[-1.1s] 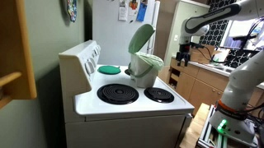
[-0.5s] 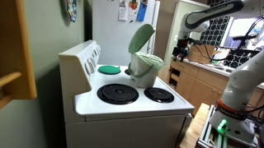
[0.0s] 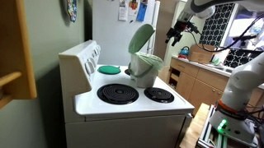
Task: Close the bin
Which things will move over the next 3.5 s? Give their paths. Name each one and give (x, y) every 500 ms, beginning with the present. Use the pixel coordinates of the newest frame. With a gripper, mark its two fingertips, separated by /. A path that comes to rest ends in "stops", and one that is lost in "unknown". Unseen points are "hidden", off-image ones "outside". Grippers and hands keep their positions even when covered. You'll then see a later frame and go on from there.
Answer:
green bin lid: (141, 39) (141, 39) (141, 39) (142, 39) (143, 40) (144, 44) (146, 53) (146, 56)
black robot gripper: (166, 43)/(172, 46) (165, 36)/(171, 40) (162, 21)/(167, 31) (156, 23)/(163, 32) (151, 24)/(159, 33) (150, 26)/(159, 34) (156, 27)/(164, 33) (162, 30)/(169, 36)

